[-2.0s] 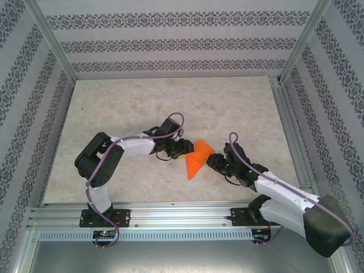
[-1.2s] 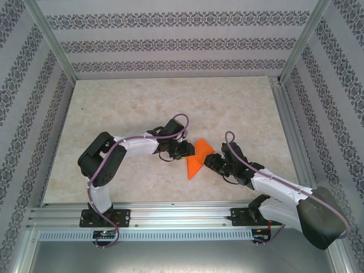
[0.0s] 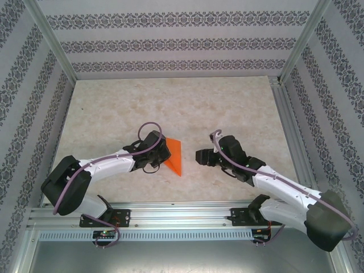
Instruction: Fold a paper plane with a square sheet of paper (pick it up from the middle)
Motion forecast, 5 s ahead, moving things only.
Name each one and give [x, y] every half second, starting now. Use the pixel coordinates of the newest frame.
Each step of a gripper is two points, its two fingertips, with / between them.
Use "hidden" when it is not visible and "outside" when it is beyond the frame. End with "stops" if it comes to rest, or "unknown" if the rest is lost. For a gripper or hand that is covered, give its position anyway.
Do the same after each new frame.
orange folded paper: [172, 154] [172, 154] [173, 154] [173, 154] [173, 154] [172, 154] [175, 153] [177, 153] [179, 151] [181, 149] [181, 148]
robot's right gripper: [196, 154]/[206, 153] [176, 170]/[183, 167] [172, 169]/[179, 165] [172, 165]/[177, 162] [175, 165]/[176, 164] [179, 163]/[180, 163] [180, 160]/[181, 160] [181, 161]/[182, 161] [182, 158]/[183, 158] [187, 156]/[187, 156] [186, 156]/[187, 156]

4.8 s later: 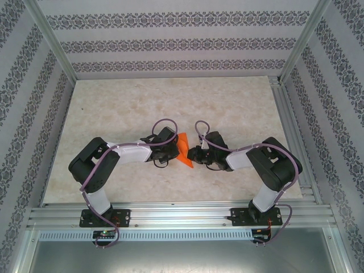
robot's left gripper: [175, 154]/[175, 154] [173, 153]/[175, 153] [181, 147]/[183, 146] [184, 148]/[185, 147] stops
robot's right gripper: [186, 156]/[187, 156] [187, 156]/[188, 156] [187, 156]/[188, 156] [186, 155]/[188, 156] [191, 158]/[194, 159] [192, 159]/[193, 159] [193, 160]/[194, 160] [192, 155]/[192, 155] [192, 162]/[192, 162] stops

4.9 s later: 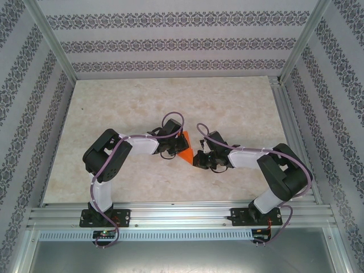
robot's left gripper: [186, 148]/[187, 147] [186, 148]/[187, 147] [186, 148]/[187, 147] [185, 147]/[187, 146] [184, 142]/[185, 141] [178, 133]/[180, 132] [172, 125]/[175, 123] [186, 135]/[187, 134] [185, 145]/[186, 145] stops
robot's right gripper: [193, 165]/[193, 165] [192, 162]/[192, 162] [188, 159]/[188, 159] [188, 159]/[188, 159] [188, 159]/[188, 159] [188, 159]/[188, 159] [188, 159]/[188, 159] [188, 159]/[188, 159] [188, 160]/[188, 160] [189, 162]/[189, 162] [191, 166]/[191, 166]

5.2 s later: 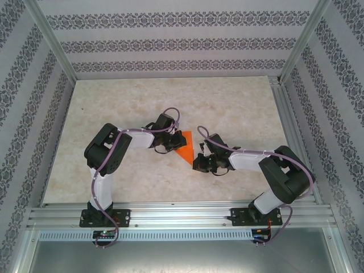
orange folded paper: [183, 146] [183, 146] [183, 146] [183, 145] [183, 145] [184, 145] [184, 144] [184, 144] [185, 143] [185, 141] [187, 138]
robot's left gripper: [185, 145]/[186, 145] [186, 145]/[186, 145] [186, 145]/[186, 144] [186, 144]/[186, 144] [186, 144]/[186, 144] [185, 143]/[189, 140] [159, 142]/[166, 137] [159, 148]/[165, 143] [160, 148]/[166, 144] [161, 149]/[166, 144] [160, 145]/[166, 141]
robot's right gripper: [193, 169]/[193, 169] [191, 157]/[191, 157] [187, 154]/[187, 154] [185, 153]/[185, 153] [191, 163]/[191, 163] [196, 163]/[198, 163] [183, 156]/[188, 154] [185, 156]/[191, 153] [189, 152]/[194, 150] [193, 150]/[194, 150] [196, 146]/[196, 146]

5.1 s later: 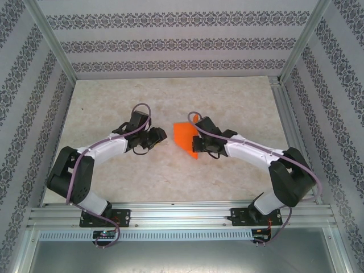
orange folded paper: [187, 137] [194, 146] [200, 147] [206, 148] [206, 149] [206, 149] [206, 149] [206, 148] [204, 148] [201, 150] [200, 149]
robot's left gripper: [160, 142]/[166, 138] [164, 142]/[171, 137] [189, 140]/[197, 138] [198, 148]/[204, 147] [201, 154]/[202, 154] [197, 157]/[198, 157] [198, 156]/[199, 156] [199, 155]/[200, 155] [196, 154]/[198, 153] [194, 147]/[196, 146] [193, 149]/[195, 149]
robot's right gripper: [196, 145]/[196, 145] [198, 156]/[198, 156] [204, 156]/[207, 158] [213, 159]/[215, 160] [213, 157]/[215, 159] [212, 158]/[215, 159] [212, 153]/[216, 156] [209, 151]/[212, 154] [210, 150]/[210, 150] [206, 151]/[206, 151] [204, 150]/[206, 151]

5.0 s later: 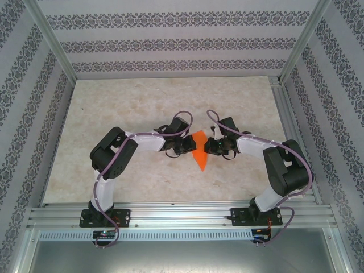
orange folded paper: [200, 149] [199, 148] [198, 149] [198, 149] [197, 150] [196, 151] [195, 153] [193, 154] stops
robot's left gripper: [193, 149]/[195, 149] [193, 149]/[194, 149] [193, 150]/[195, 149] [193, 147]/[201, 141] [195, 148]/[204, 138] [196, 149]/[201, 143] [197, 148]/[198, 146] [194, 147]/[195, 147] [192, 145]/[192, 145] [191, 148]/[192, 147] [190, 148]/[190, 148]
robot's right gripper: [205, 150]/[206, 151] [201, 154]/[205, 155] [202, 158]/[202, 158] [201, 159]/[201, 159] [200, 160]/[200, 160] [200, 160]/[200, 160] [200, 160]/[201, 160] [199, 162]/[203, 161] [204, 154]/[208, 155] [200, 153]/[201, 154] [198, 161]/[203, 161]

